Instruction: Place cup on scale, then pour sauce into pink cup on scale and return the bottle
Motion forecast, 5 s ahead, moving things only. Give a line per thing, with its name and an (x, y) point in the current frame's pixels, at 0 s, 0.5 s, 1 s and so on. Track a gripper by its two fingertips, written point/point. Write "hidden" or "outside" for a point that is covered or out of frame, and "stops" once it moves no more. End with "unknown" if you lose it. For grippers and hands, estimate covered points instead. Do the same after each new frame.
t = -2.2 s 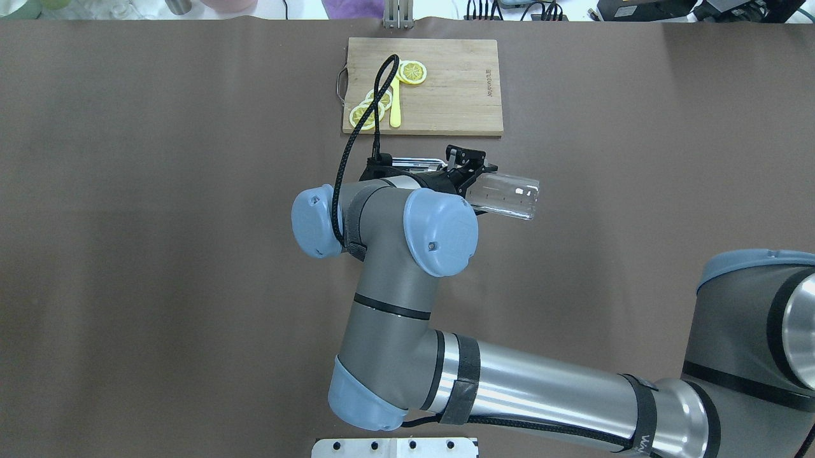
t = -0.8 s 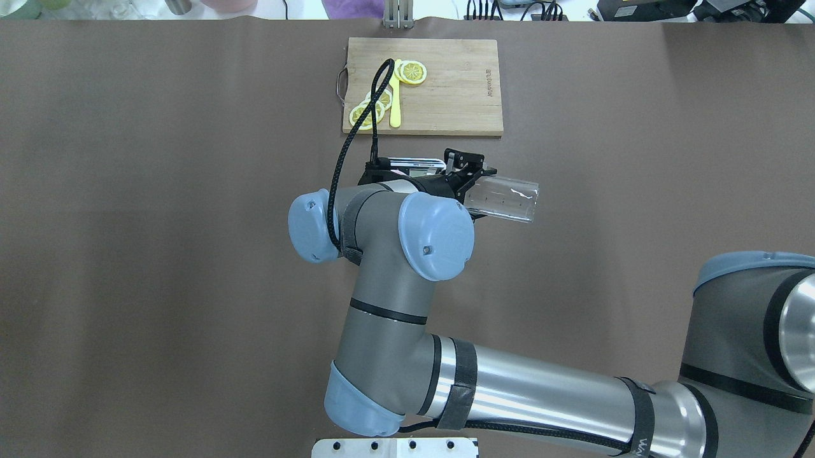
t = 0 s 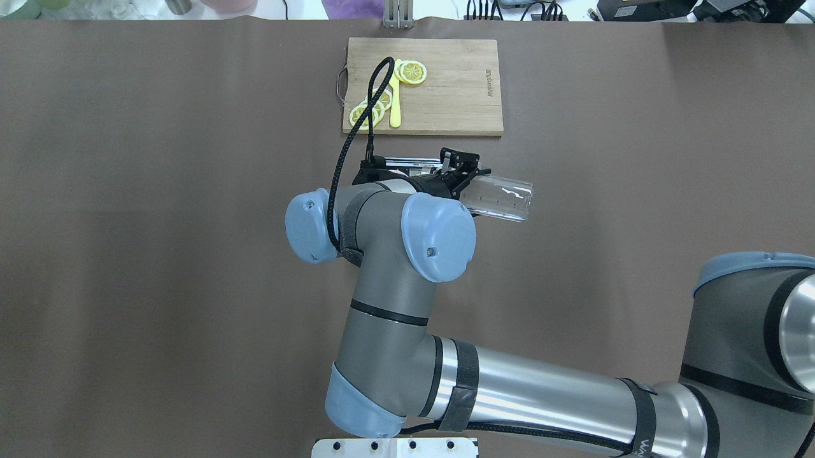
clear glass sauce bottle with metal spout: (474, 193) (468, 196) hidden hidden hidden hidden (503, 177) (513, 175) (519, 176) (528, 178) (527, 171)
black robot gripper: (489, 172)/(479, 215) (482, 174)/(472, 216) (472, 179)/(458, 220) (463, 185)/(444, 223) (458, 188)/(437, 224) (479, 177)/(458, 212) (499, 166)/(478, 199) (510, 162)/(492, 196) (516, 163)/(500, 196) (524, 164)/(511, 195) (520, 157)/(508, 189)

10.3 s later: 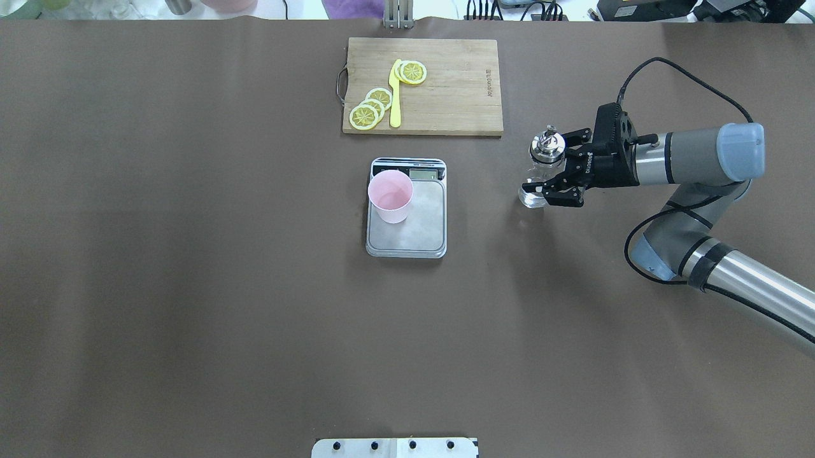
black robot gripper: (532, 158)/(522, 187) (532, 160)/(522, 189) (531, 162)/(521, 193) (528, 162)/(518, 192) (538, 165)/(527, 198) (544, 165)/(533, 202) (552, 167)/(541, 208) (564, 173)/(553, 216) (584, 172)/(572, 215) (653, 137)/(616, 190) (733, 96)/(665, 159)

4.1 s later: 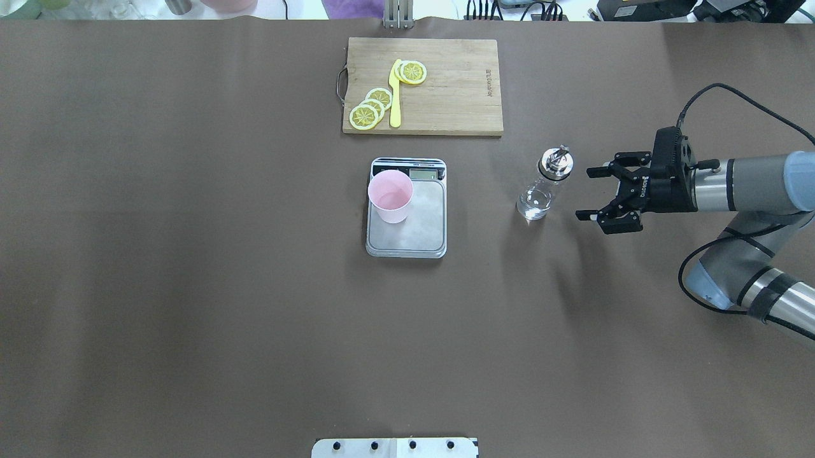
black robot gripper: (587, 172)/(576, 215) (666, 130)/(625, 185) (746, 89)/(674, 154) (802, 62)/(737, 129) outside outside outside outside outside outside outside

